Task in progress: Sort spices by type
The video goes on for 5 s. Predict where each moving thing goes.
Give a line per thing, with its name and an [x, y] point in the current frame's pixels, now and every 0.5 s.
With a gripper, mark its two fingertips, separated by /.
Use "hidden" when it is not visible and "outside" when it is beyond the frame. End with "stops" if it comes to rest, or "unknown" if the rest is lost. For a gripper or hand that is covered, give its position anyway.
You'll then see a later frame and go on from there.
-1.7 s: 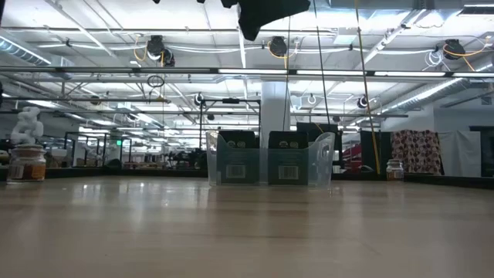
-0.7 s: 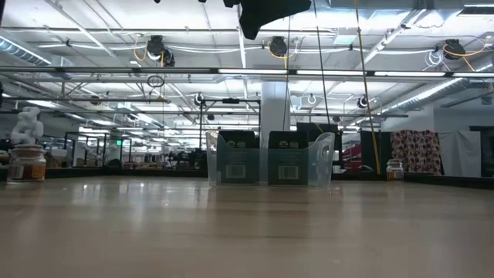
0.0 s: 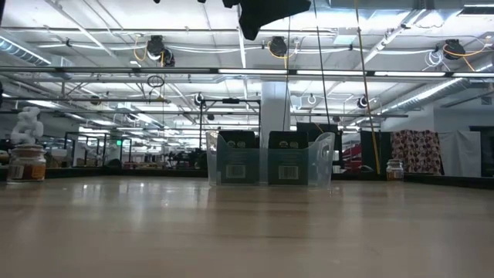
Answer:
robot's left gripper: [312, 3]/outside [311, 6]/outside [288, 42]/[289, 1] [132, 116]/[121, 85] outside outside outside outside outside outside outside

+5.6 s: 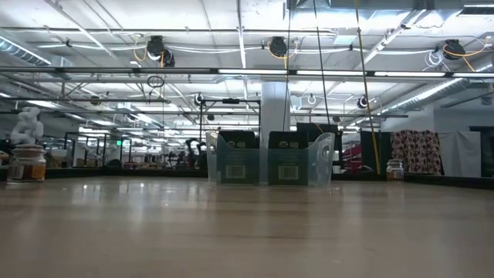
glass spice jar with orange label: hidden hidden [74, 161] [242, 124] [308, 153] [316, 157] [317, 167] [320, 170] stops
robot's left gripper: outside outside [1, 190]/outside [241, 140]/[238, 131] [323, 161]/[328, 156] [315, 172]/[320, 170] [316, 172]/[322, 169] [318, 162]/[323, 157] [270, 85]/[264, 77] [218, 54]/[218, 39] [199, 84]/[199, 72]
robot's right gripper: outside outside outside [396, 47]/[362, 59] [388, 77]/[362, 86] [390, 83]/[364, 92] [390, 83]/[364, 92] [390, 83]/[365, 92] [388, 78]/[364, 91] [357, 73]/[332, 86] [318, 56]/[294, 76]

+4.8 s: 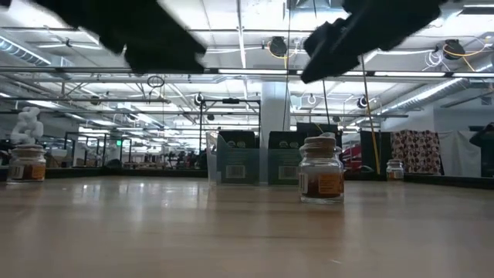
glass spice jar with orange label: [321, 170] [321, 170] [321, 170] [321, 170] [323, 170] [344, 143] [395, 72] [446, 2] hidden hidden hidden
robot's left gripper: [207, 66]/[208, 48] [201, 83]/[202, 71] [203, 80]/[204, 67] [203, 81]/[204, 67] [203, 81]/[203, 67] [203, 81]/[203, 67] [203, 81]/[203, 67] [204, 78]/[204, 63] [209, 80]/[211, 66] [225, 74]/[231, 58] [226, 74]/[232, 56]
robot's right gripper: [332, 63]/[307, 80] [319, 62]/[298, 82] [334, 93]/[309, 106] [315, 124]/[298, 130] [320, 159]/[302, 159] [318, 161]/[304, 161] [327, 94]/[311, 104] outside outside outside outside

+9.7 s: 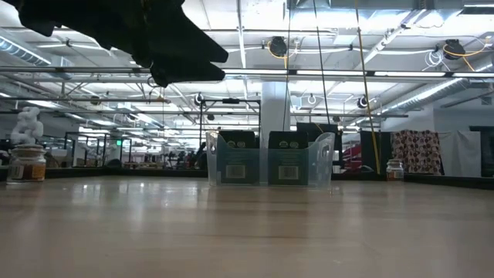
glass spice jar with orange label: [27, 164] [27, 164] [27, 164] [27, 164] [27, 164] [27, 164] [27, 164] [27, 164] [22, 164] [100, 135] [164, 148]
robot's left gripper: [226, 75]/[228, 56] [219, 84]/[220, 65] [135, 118]/[143, 115] [51, 123]/[51, 129] [31, 135]/[27, 140] [38, 141]/[33, 145] [35, 149]/[22, 155] [31, 156]/[15, 162] [26, 155]/[14, 159] [95, 133]/[92, 128] [215, 117]/[208, 104]
robot's right gripper: outside outside [373, 37]/[373, 37] [375, 48]/[375, 48] [380, 45]/[380, 45] [380, 45]/[380, 45] [380, 44]/[380, 44] [380, 44]/[380, 44] [380, 44]/[380, 44] [382, 48]/[382, 48] [391, 59]/[391, 59]

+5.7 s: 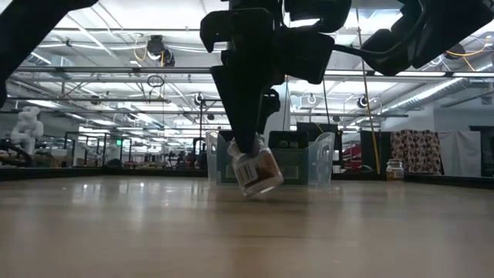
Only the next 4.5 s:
robot's left gripper: [250, 158]/[244, 151] [250, 158]/[243, 151] [275, 132]/[266, 124] [243, 74]/[234, 68] [189, 56]/[190, 45] [177, 77]/[179, 71] [176, 82]/[178, 78] stops
robot's right gripper: [418, 63]/[418, 63] [418, 63]/[418, 63] [417, 63]/[417, 63] [401, 60]/[395, 64] [352, 49]/[332, 62] [267, 96]/[247, 101] [245, 137]/[227, 137] [252, 158]/[233, 157] [251, 164]/[232, 162] [247, 163]/[233, 162]

